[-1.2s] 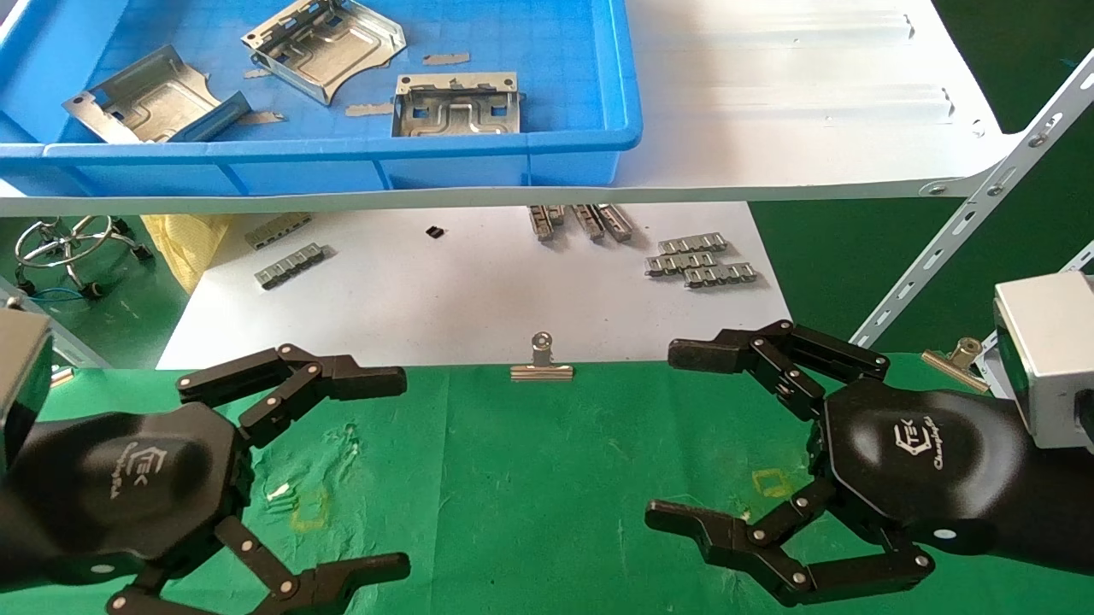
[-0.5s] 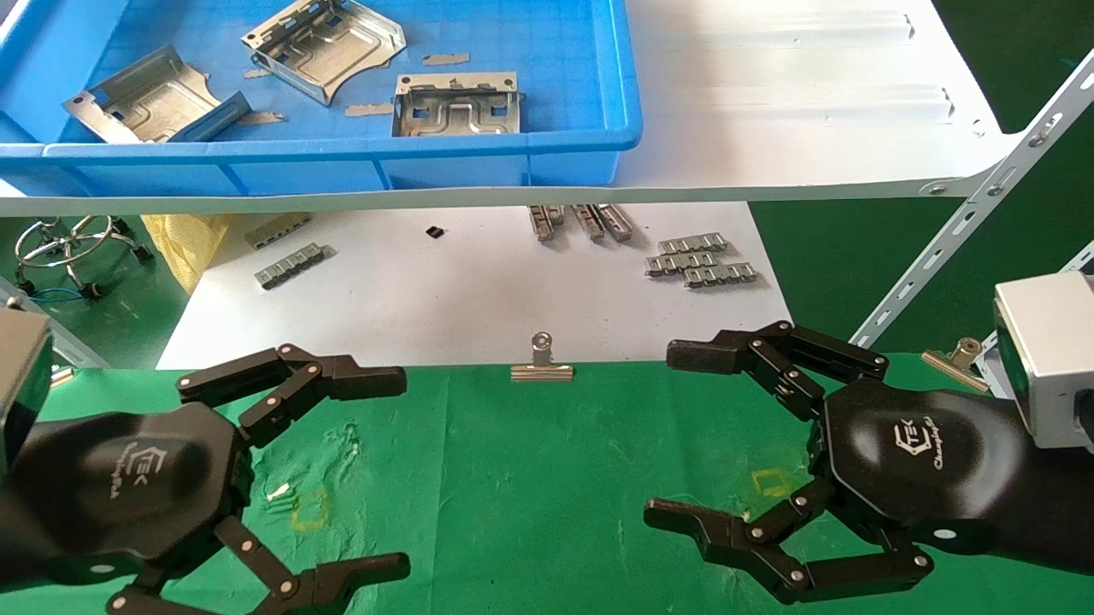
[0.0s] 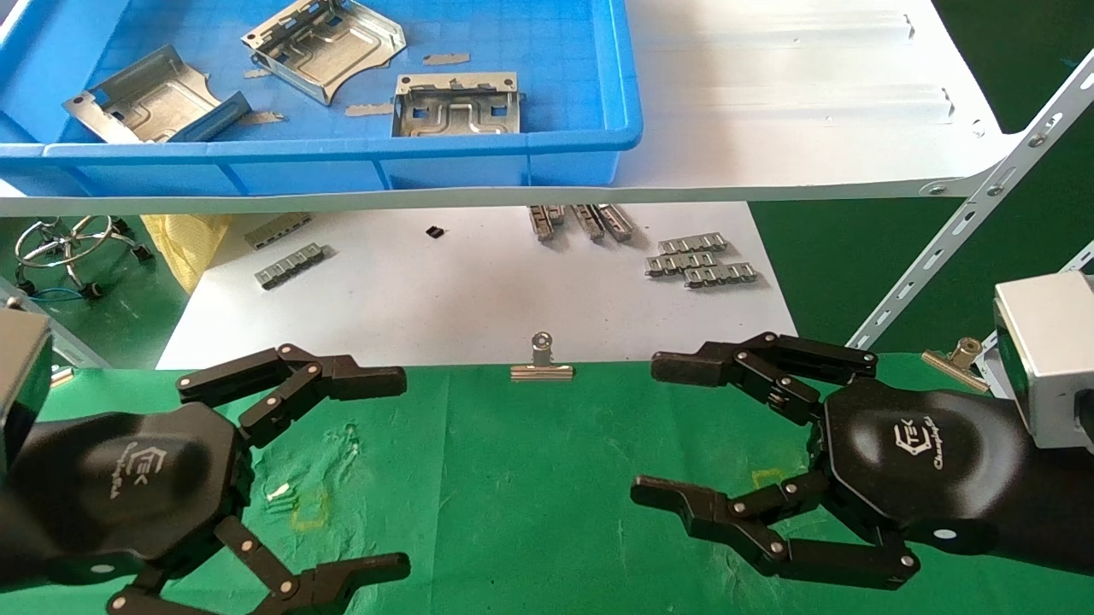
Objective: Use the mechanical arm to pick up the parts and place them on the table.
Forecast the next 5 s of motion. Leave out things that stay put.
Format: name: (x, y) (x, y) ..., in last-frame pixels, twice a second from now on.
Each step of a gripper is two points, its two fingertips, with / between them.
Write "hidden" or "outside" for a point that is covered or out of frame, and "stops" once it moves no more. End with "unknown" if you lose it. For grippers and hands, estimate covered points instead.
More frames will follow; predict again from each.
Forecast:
stamped metal bracket: (325, 43) (325, 43) (325, 43) (325, 42) (325, 42) (325, 37) (325, 15) (337, 31) (366, 105) (342, 289) (304, 484)
robot's left gripper: (404, 542)/(400, 390) (389, 394)/(373, 262) (357, 17)/outside outside (334, 15)/outside (322, 6)/outside outside outside outside (361, 192)/(357, 175) (340, 432)/(342, 419)
robot's right gripper: (647, 493)/(657, 362) (633, 455)/(639, 388) (630, 429)/(632, 410) (630, 423)/(631, 415) (630, 423)/(631, 415) (630, 423)/(631, 415) (630, 423)/(631, 415) (630, 436)/(634, 403) (637, 471)/(645, 376) (653, 504)/(663, 356) (658, 512)/(668, 351)

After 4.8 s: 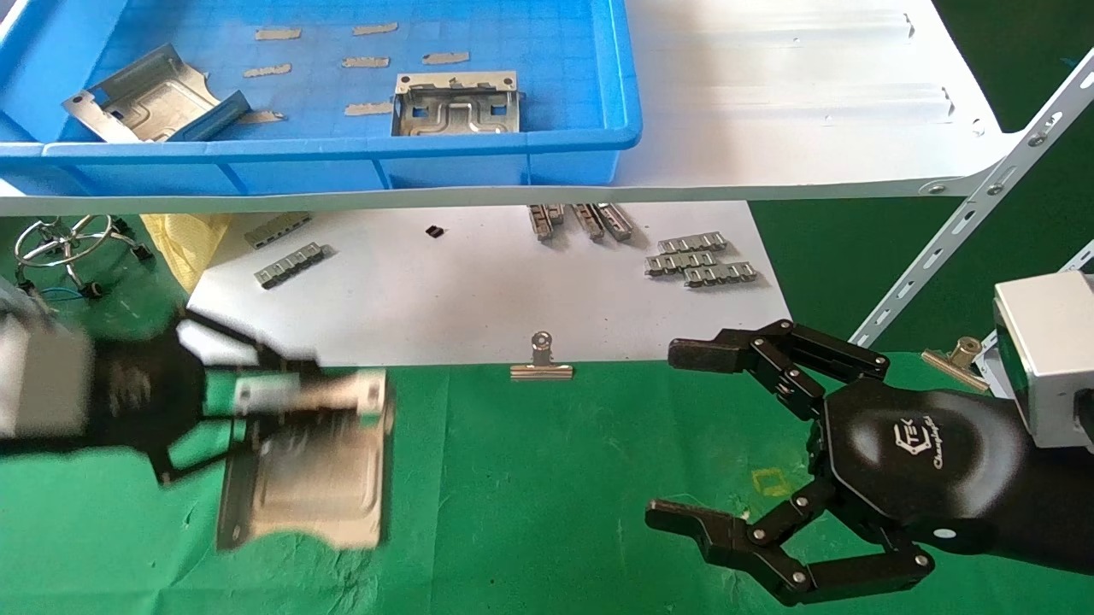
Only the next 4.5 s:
stamped metal bracket: (308, 458) (297, 524) (304, 519) (310, 514) stops
robot's left gripper: (350, 366)/(350, 351) (338, 467)/(340, 454) (333, 462)/(334, 450) (331, 443)/(332, 420) (318, 416)/(307, 366) (329, 426)/(313, 354) (363, 425)/(343, 341) (385, 434)/(367, 337) (398, 475)/(386, 354) (405, 553)/(402, 395)

